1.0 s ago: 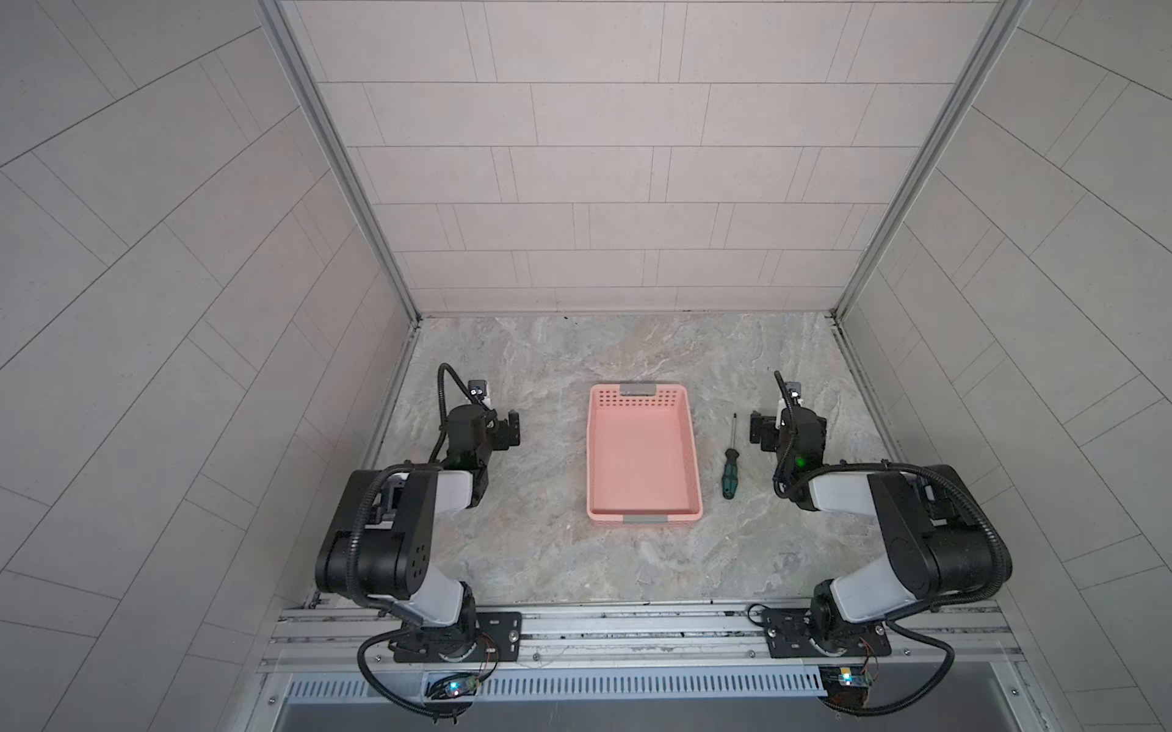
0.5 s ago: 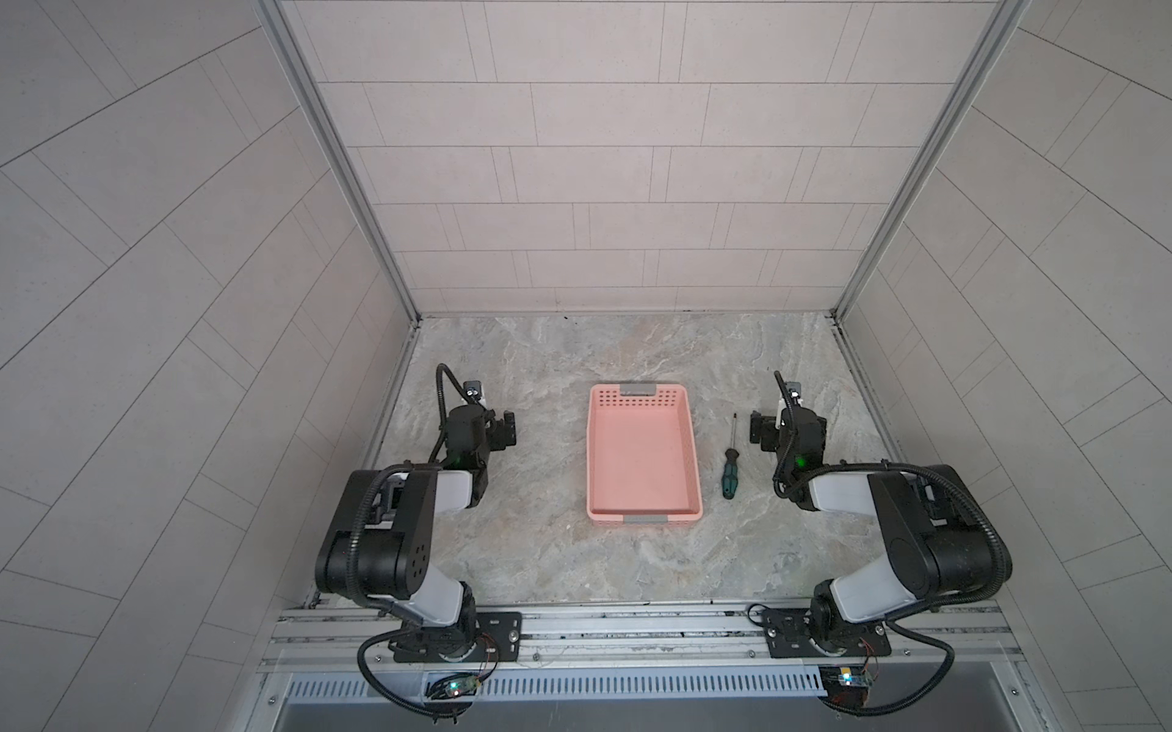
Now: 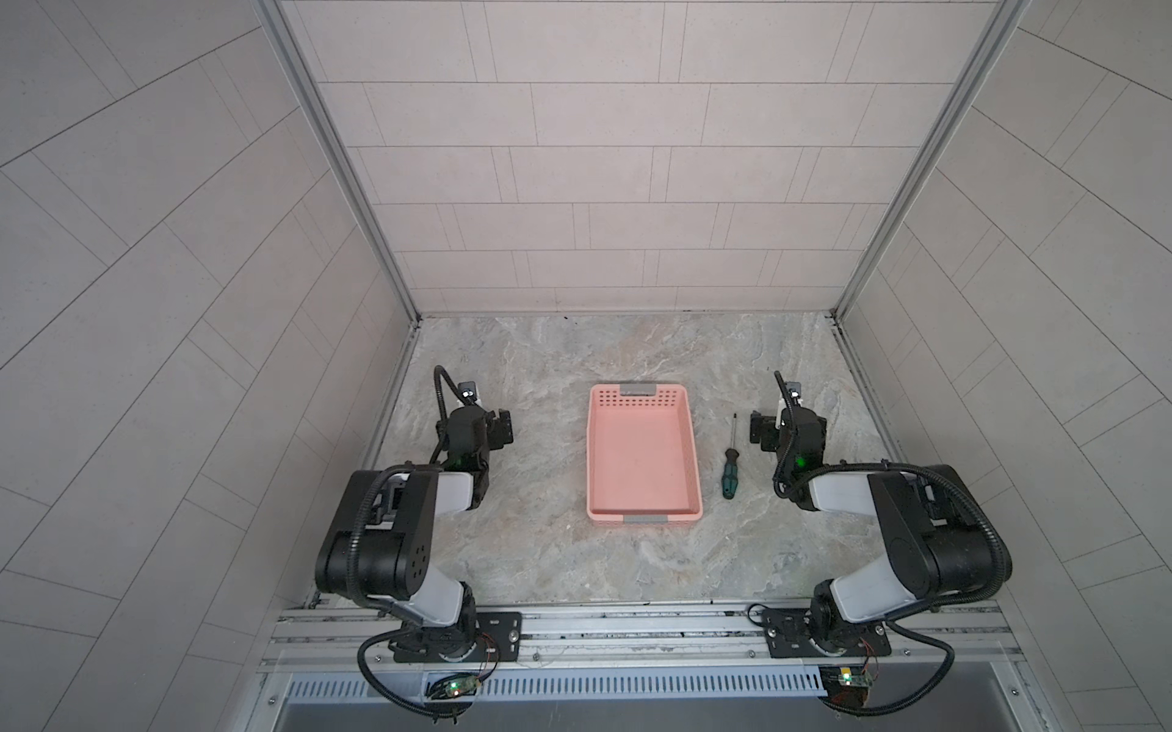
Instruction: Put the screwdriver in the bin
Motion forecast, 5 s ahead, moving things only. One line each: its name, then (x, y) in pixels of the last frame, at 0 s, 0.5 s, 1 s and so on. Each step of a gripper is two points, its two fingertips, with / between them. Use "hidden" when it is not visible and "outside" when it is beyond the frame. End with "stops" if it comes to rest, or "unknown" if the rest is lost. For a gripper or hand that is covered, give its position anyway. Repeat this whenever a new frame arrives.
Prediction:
green-handled screwdriver: (731, 461) (731, 461) (731, 461) (731, 461) (731, 461) (731, 461) (731, 461) (733, 460) (738, 457) (711, 435) (665, 441)
left gripper: (458, 425)/(505, 425) (458, 425)/(505, 425) (443, 374)/(496, 366) (471, 381)/(516, 377) (478, 391)/(522, 389) stops
right gripper: (753, 426)/(791, 430) (755, 426)/(793, 430) (773, 388)/(818, 396) (749, 410)/(793, 415) (721, 448)/(759, 448) (716, 457)/(750, 457) (719, 463)/(743, 463) (725, 464)/(741, 463) (731, 461)/(745, 459) (705, 442)/(719, 438) (659, 448)/(673, 442)

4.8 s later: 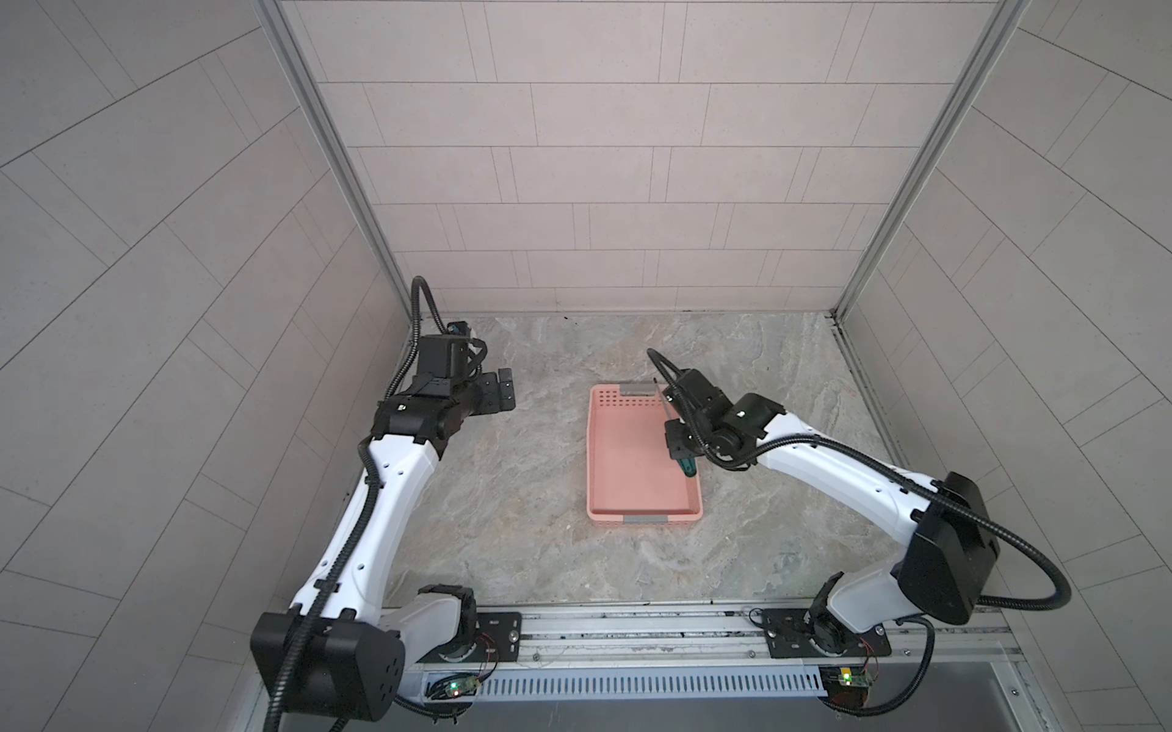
green-handled screwdriver: (672, 434) (650, 456) (644, 468) stops
left gripper: (471, 392)/(515, 390) (471, 392)/(515, 390) (469, 393)/(513, 391) (467, 396)/(511, 395) (463, 404)/(509, 403) (460, 422)/(508, 421) stops
right gripper: (667, 441)/(681, 436) (644, 462)/(658, 456) (631, 469)/(655, 461) (642, 430)/(677, 421) (702, 415)/(744, 409) (732, 417)/(777, 415) (745, 423)/(792, 425) (751, 428)/(799, 431) stops

